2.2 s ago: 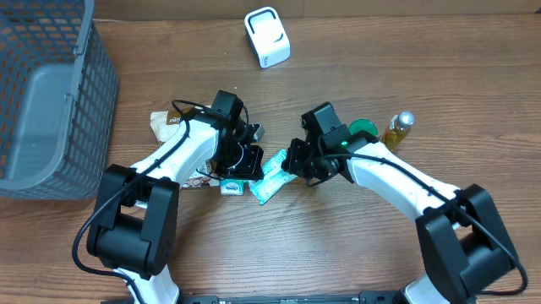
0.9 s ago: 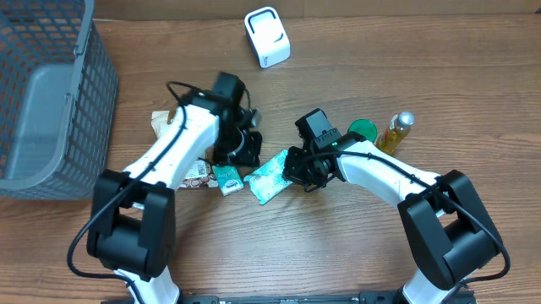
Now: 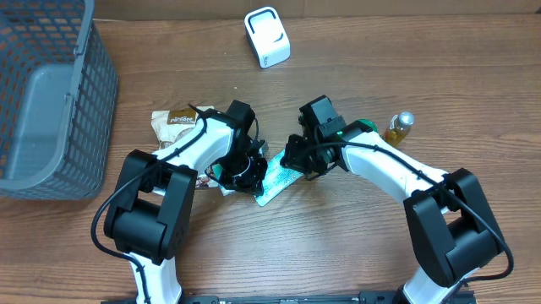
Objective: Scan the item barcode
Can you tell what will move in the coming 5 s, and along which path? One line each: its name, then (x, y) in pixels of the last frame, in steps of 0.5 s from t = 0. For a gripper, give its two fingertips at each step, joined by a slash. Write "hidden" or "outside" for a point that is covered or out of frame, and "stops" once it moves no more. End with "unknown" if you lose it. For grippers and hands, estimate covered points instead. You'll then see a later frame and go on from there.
robot's left gripper: (260, 194)/(260, 194) (262, 179)/(262, 179) (265, 181)/(265, 181) (256, 176)/(256, 176) (242, 170)/(257, 171) (231, 169)/(268, 171) stops
robot's right gripper: (285, 164)/(285, 164) (287, 163)/(287, 163) (291, 165)/(291, 165) (294, 164)/(295, 164) (278, 159)/(311, 168) (278, 159)/(311, 168) (278, 159)/(311, 168) (278, 159)/(311, 168) (277, 158)/(310, 168) (278, 154)/(312, 163) (280, 153)/(313, 162)

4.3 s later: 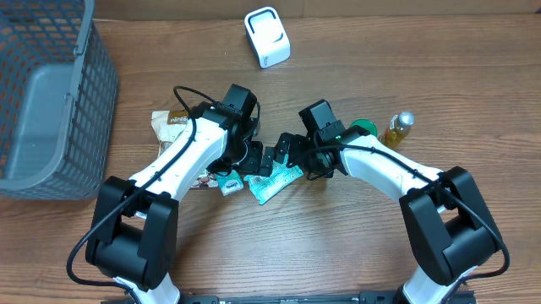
robot's left gripper: (230, 169)/(268, 171) (230, 169)/(268, 171) (230, 169)/(268, 171) (230, 169)/(268, 171) (230, 169)/(268, 171) (210, 156)/(246, 169) (205, 145)/(241, 159) (254, 155)/(254, 155) (258, 168)/(258, 168) (261, 176)/(261, 176) (275, 176)/(275, 176)
robot's right gripper: (277, 155)/(310, 165) (280, 153)/(313, 162) (280, 153)/(313, 162) (282, 152)/(315, 161) (283, 153)/(317, 162) (284, 155)/(318, 164) (296, 160)/(310, 163) (301, 153)/(301, 153) (290, 163)/(290, 163) stops

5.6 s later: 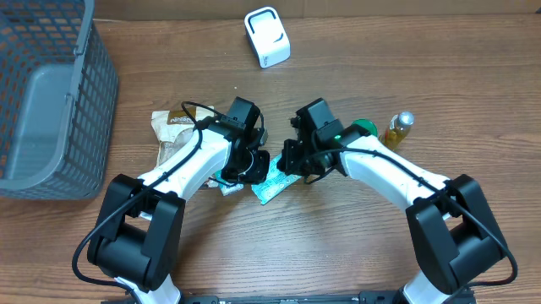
small teal tissue pack: (227, 180) (227, 180) (227, 180) (227, 180) (227, 180) (227, 180) (227, 180) (226, 180) (213, 182) stops
robot's left gripper: (261, 179)/(261, 179) (257, 181)/(258, 181) (259, 176)/(259, 176) (273, 173)/(273, 173) (275, 178)/(275, 178) (272, 191)/(272, 191) (263, 185)/(263, 185) (246, 171)/(246, 171) (223, 167)/(258, 163) stops
robot's right gripper: (282, 166)/(282, 166) (277, 174)/(277, 174) (286, 173)/(286, 173) (291, 165)/(291, 165) (296, 165)/(296, 165) (300, 168)/(300, 168) (301, 167)/(301, 167) (305, 146)/(326, 152) (299, 145)/(334, 156) stops

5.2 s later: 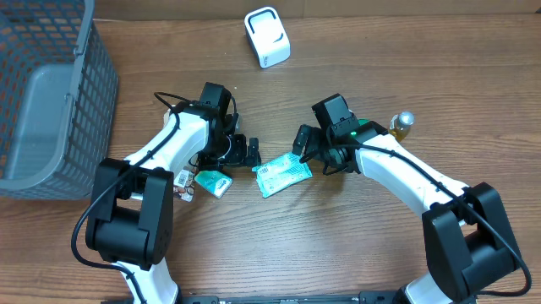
teal wipes packet: (282, 174) (282, 174) (282, 174) (282, 174) (282, 174) (282, 174) (279, 173) (275, 172) (272, 172) (270, 173) (268, 174)
robot's left gripper: (223, 167)/(258, 163) (223, 166)/(258, 163) (225, 158)/(260, 154) (248, 151)/(252, 151) (262, 166)/(262, 166) (263, 165)/(263, 165) (254, 168)/(254, 168) stops
robot's right gripper: (299, 145)/(334, 156) (300, 146)/(335, 157) (300, 148)/(336, 159) (302, 152)/(338, 162) (300, 155)/(336, 162) (296, 160)/(329, 168) (292, 161)/(311, 168) (288, 159)/(301, 165) (284, 160)/(292, 163) (281, 163)/(292, 167) (277, 165)/(285, 167)

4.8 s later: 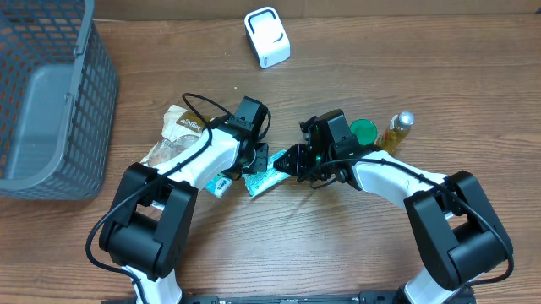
robot's left gripper: (252, 165)/(253, 165) (252, 166)/(253, 166) (252, 166)/(252, 166) (219, 101)/(221, 101) (155, 115)/(193, 101) stops

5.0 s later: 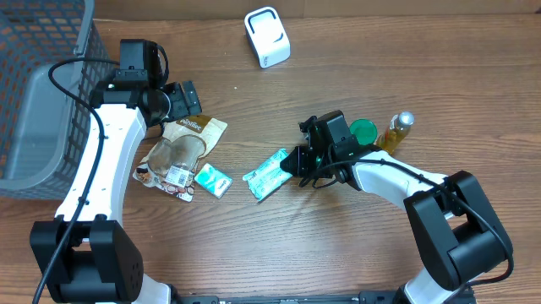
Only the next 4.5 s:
teal wipes packet: (268, 176) (268, 176) (264, 173) (265, 193) (268, 193) (271, 191) (273, 190) (274, 189) (277, 185) (277, 114)
robot's right gripper: (286, 165)/(289, 165) (286, 165)/(286, 165) (280, 157)/(280, 157) (279, 174)/(279, 174) (281, 174)/(281, 174) (285, 174)/(285, 174) (287, 172)/(287, 172) (287, 173)/(287, 173) (286, 170)/(286, 170) (292, 102)/(292, 102)

